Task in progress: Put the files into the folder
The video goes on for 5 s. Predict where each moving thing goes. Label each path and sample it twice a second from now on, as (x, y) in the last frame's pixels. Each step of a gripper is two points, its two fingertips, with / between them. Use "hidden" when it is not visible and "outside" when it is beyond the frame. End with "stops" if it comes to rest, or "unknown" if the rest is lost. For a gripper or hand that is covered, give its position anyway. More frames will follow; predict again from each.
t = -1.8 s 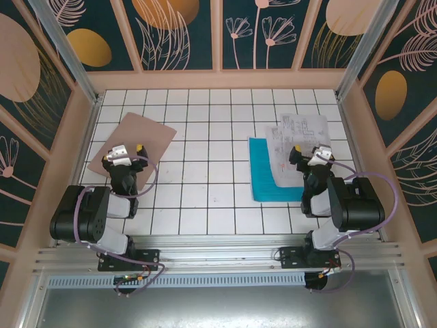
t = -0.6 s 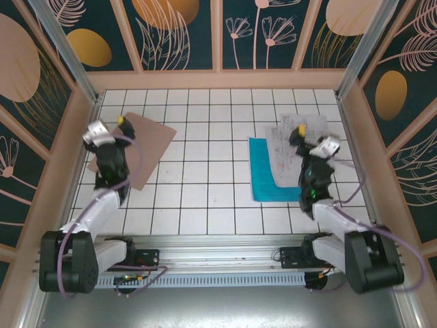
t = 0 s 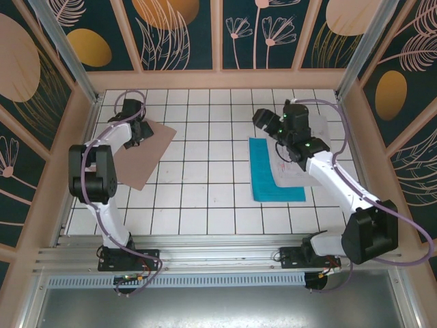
pink folder with metal clip: (133, 150) (142, 152) (190, 159) (193, 160) (197, 158) (200, 157) (203, 156) (206, 156) stops
robot's left gripper: (130, 141)/(144, 133) (147, 157)/(158, 148) (193, 160)/(203, 149) (207, 154)/(216, 140) (155, 153)/(169, 142) (165, 164)/(175, 159) (173, 163)/(187, 156) (182, 169)/(194, 157) (190, 185)/(201, 170) (189, 191)/(196, 175) (191, 187)/(196, 173)
robot's right gripper: (258, 115)/(275, 125) (244, 127)/(259, 136) (247, 138)/(259, 147) (229, 148)/(240, 155) (219, 149)/(230, 156) (219, 150)/(230, 158) (224, 147)/(235, 154) stops

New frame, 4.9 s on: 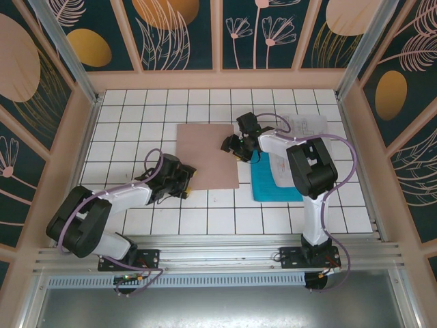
pink folder with metal clip: (208, 156) (207, 154) (207, 153) (207, 152) (206, 151) (204, 150) (204, 150) (203, 149) (205, 146) stops
robot's left gripper: (190, 187)/(195, 173) (192, 190)/(197, 174) (192, 188)/(196, 175) (194, 181)/(196, 171) (198, 175)/(199, 171) (198, 174)/(198, 174) (198, 175)/(198, 175) (200, 161)/(209, 151) (223, 152)/(237, 156) (217, 152)/(225, 157) (216, 150)/(217, 151)
robot's right gripper: (224, 150)/(235, 156) (225, 150)/(235, 156) (224, 150)/(235, 156) (224, 150)/(235, 157) (224, 150)/(234, 157) (224, 147)/(230, 153) (228, 149)/(228, 149) (228, 145)/(228, 145) (226, 135)/(226, 135) (226, 136)/(226, 136) (228, 128)/(235, 137)

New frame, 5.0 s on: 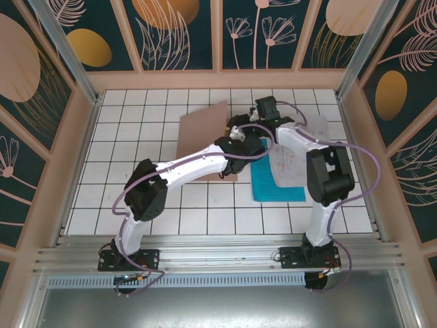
pink folder with metal clip: (206, 144) (200, 146) (194, 149) (189, 151) (185, 154) (187, 156) (191, 159) (194, 162) (197, 164) (198, 165) (201, 164)
robot's left gripper: (217, 151)/(217, 151) (207, 146)/(208, 147) (161, 146)/(166, 146) (103, 161)/(119, 147) (171, 145)/(185, 141) (194, 158)/(206, 157) (198, 177)/(209, 176) (205, 180)/(216, 179) (218, 179)/(229, 179) (211, 156)/(228, 155) (202, 158)/(217, 159)
robot's right gripper: (227, 128)/(235, 137) (221, 145)/(227, 150) (221, 153)/(227, 158) (222, 153)/(227, 158) (222, 153)/(227, 158) (223, 157)/(228, 162) (226, 163)/(231, 168) (235, 150)/(244, 157) (307, 144)/(313, 155) (304, 151)/(310, 161) (302, 151)/(308, 161)

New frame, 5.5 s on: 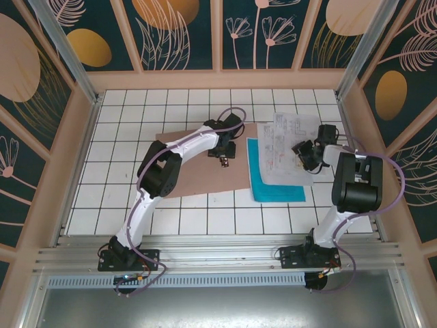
pink folder with metal clip: (214, 161) (228, 158) stops
white sheet with dense diagrams: (298, 142) (291, 143) (292, 145) (291, 144) (287, 138) (283, 132) (272, 129) (238, 138) (229, 146) (223, 151) (223, 151)
robot's left gripper: (216, 154)/(228, 155) (229, 152)/(241, 153) (251, 143)/(263, 142) (260, 159)/(271, 158) (262, 160)/(269, 159) (264, 156)/(265, 156) (258, 139)/(258, 139) (218, 153)/(218, 153) (202, 166)/(203, 166) stops
robot's right gripper: (294, 152)/(300, 161) (288, 152)/(293, 162) (296, 145)/(301, 155) (302, 149)/(308, 159) (298, 150)/(304, 159) (300, 144)/(307, 153) (297, 132)/(304, 141) (269, 134)/(276, 142) (246, 145)/(254, 152) (237, 151)/(245, 158) (234, 148)/(239, 154)

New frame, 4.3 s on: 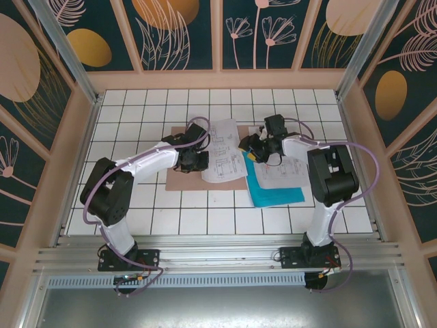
white sheet with dense diagrams: (223, 151) (223, 151) (223, 150) (224, 146) (226, 140) (229, 126) (226, 133) (221, 135) (216, 141) (210, 146) (202, 149)
robot's left gripper: (201, 166)/(202, 166) (201, 168)/(202, 168) (201, 169)/(202, 169) (202, 168)/(202, 168) (193, 167)/(205, 165) (161, 178)/(175, 161) (166, 182)/(176, 162) (167, 183)/(177, 163) (166, 184)/(177, 164) (164, 188)/(176, 169) (165, 188)/(176, 169)
robot's right gripper: (240, 148)/(247, 155) (235, 149)/(242, 155) (231, 149)/(237, 154) (229, 143)/(235, 146) (235, 146)/(236, 147) (241, 125)/(241, 125) (236, 130)/(236, 130) (231, 133)/(231, 133) (228, 139)/(228, 139) (222, 144)/(222, 144) (216, 147)/(216, 147)

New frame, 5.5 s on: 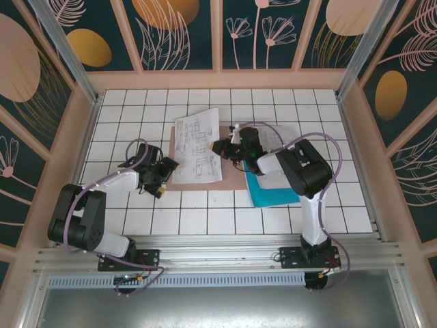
white sheet with dense diagrams: (197, 148) (194, 153) (195, 156) (196, 158) stops
robot's left gripper: (165, 188)/(176, 169) (165, 188)/(176, 169) (165, 188)/(177, 169) (165, 187)/(177, 168) (184, 170)/(198, 154) (186, 180)/(200, 165) stops
robot's right gripper: (211, 147)/(211, 147) (209, 153)/(209, 153) (209, 156)/(209, 156) (209, 153)/(215, 157) (229, 145)/(237, 155) (223, 151)/(232, 161) (224, 154)/(232, 164) (224, 155)/(233, 165) (226, 156)/(236, 164) (226, 155)/(236, 164) (229, 152)/(239, 161)

